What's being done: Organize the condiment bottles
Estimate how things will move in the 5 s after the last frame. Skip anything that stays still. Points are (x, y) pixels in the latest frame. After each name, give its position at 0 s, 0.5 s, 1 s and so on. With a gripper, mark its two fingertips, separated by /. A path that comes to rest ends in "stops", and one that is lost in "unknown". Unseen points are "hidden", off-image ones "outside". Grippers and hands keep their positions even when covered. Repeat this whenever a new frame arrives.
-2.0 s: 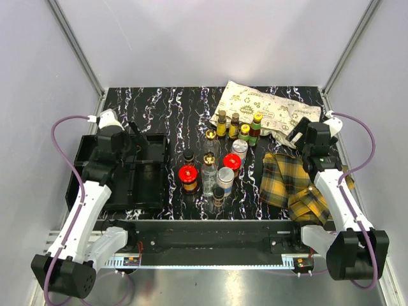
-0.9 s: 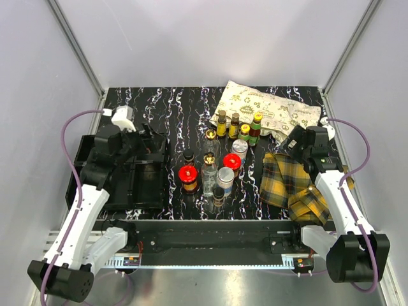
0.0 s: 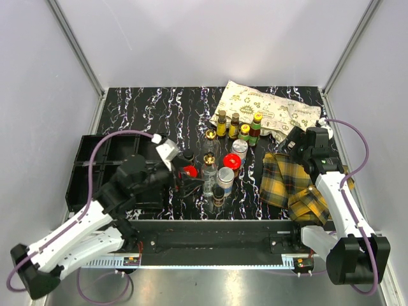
clear glass bottle with gold pourer: (209, 177) (209, 177) (209, 177) (209, 176) (205, 174) (197, 160) (160, 146) (119, 135) (109, 125) (87, 134) (81, 136)
robot's left gripper: (192, 163)/(204, 180) (199, 156)/(215, 170) (207, 152)/(219, 161) (210, 154)/(217, 158) (207, 154)/(214, 158) (196, 142)/(204, 147) (153, 116)/(163, 118) (104, 104)/(115, 100) (98, 102)/(107, 97) (64, 120)/(71, 113) (55, 119)/(61, 112)

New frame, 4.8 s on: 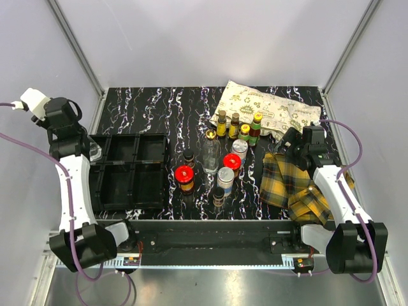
clear glass bottle with gold pourer: (80, 136) (83, 137) (86, 139) (88, 143) stops
robot's left gripper: (55, 121)/(61, 114) (62, 115)/(69, 109) (70, 127)/(76, 122) (72, 131)/(79, 125) (73, 132)/(84, 123) (70, 132)/(89, 117) (51, 119)/(75, 103) (84, 109)/(111, 103) (168, 128)/(186, 138) (194, 134)/(210, 147) (205, 131)/(218, 142)
robot's right gripper: (274, 147)/(291, 159) (274, 146)/(290, 159) (273, 147)/(289, 160) (272, 149)/(288, 162) (272, 148)/(287, 162) (272, 148)/(287, 162) (272, 148)/(287, 162) (271, 146)/(287, 158) (270, 147)/(286, 159) (267, 148)/(283, 160) (266, 150)/(282, 162)

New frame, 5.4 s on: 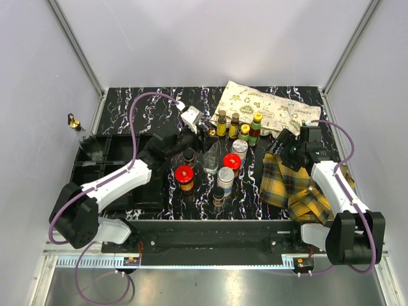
clear glass bottle with gold pourer: (212, 154) (209, 145) (206, 134) (183, 124) (143, 122) (123, 117) (104, 112) (93, 118) (91, 123) stops
robot's left gripper: (209, 130)/(218, 137) (211, 130)/(217, 134) (206, 115)/(213, 118) (187, 94)/(196, 96) (133, 92)/(142, 91) (109, 90)/(117, 87) (82, 86)/(91, 82) (71, 94)/(78, 90) (71, 98)/(78, 94) (65, 101)/(73, 96) (62, 103)/(69, 98)

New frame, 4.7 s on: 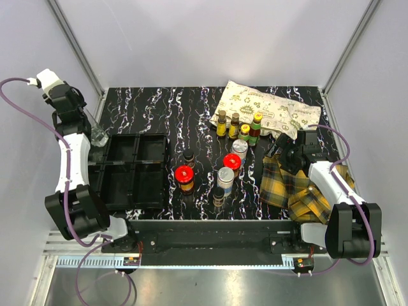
robot's left gripper: (64, 102)/(71, 96) (61, 103)/(68, 98) (60, 105)/(67, 100) (60, 105)/(67, 100) (64, 105)/(71, 100) (65, 100)/(71, 95) (73, 107)/(80, 103) (74, 109)/(81, 105) (71, 117)/(87, 106) (66, 113)/(85, 101) (56, 105)/(78, 90)

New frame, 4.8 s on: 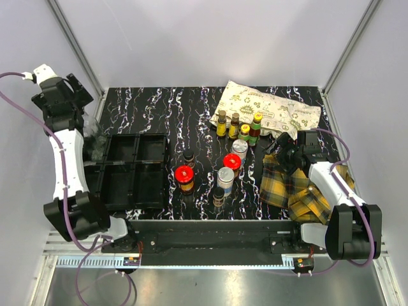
red-lidded sauce jar: (185, 180) (185, 180) (185, 180) (185, 180) (185, 180) (185, 180) (185, 180) (183, 180) (175, 177) (154, 164) (129, 157)
robot's left gripper: (59, 108)/(81, 94) (56, 97)/(80, 83) (116, 111)/(140, 107) (152, 133)/(173, 135) (168, 162)/(189, 166) (169, 168)/(191, 172) (173, 171)/(194, 176) (176, 172)/(191, 175) (167, 171)/(183, 174) (144, 155)/(162, 155) (106, 152)/(124, 144)
robot's right gripper: (262, 152)/(275, 166) (263, 152)/(276, 166) (268, 155)/(282, 169) (273, 162)/(289, 174) (272, 165)/(289, 178) (271, 168)/(287, 180) (271, 168)/(287, 180) (271, 168)/(287, 180) (271, 166)/(287, 178) (270, 157)/(287, 169) (268, 158)/(285, 169)

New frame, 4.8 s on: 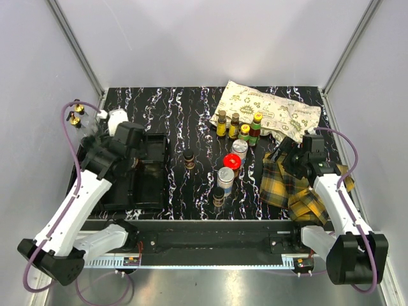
red-lidded sauce jar: (129, 157) hidden hidden hidden hidden (88, 172) (88, 172) hidden hidden (88, 171) (88, 171)
robot's left gripper: (118, 152)/(136, 147) (90, 153)/(106, 143) (77, 167)/(88, 152) (74, 181)/(81, 165) (80, 179)/(86, 164) (82, 177)/(87, 163) (82, 175)/(91, 157) (74, 166)/(85, 143) (83, 149)/(100, 130) (142, 129)/(165, 125) (188, 134)/(207, 141)
robot's right gripper: (269, 158)/(285, 169) (268, 158)/(284, 169) (267, 157)/(284, 168) (267, 159)/(283, 170) (266, 160)/(283, 171) (267, 159)/(283, 171) (266, 157)/(283, 168) (254, 162)/(272, 170) (246, 165)/(263, 170) (238, 167)/(254, 172) (232, 162)/(247, 167)

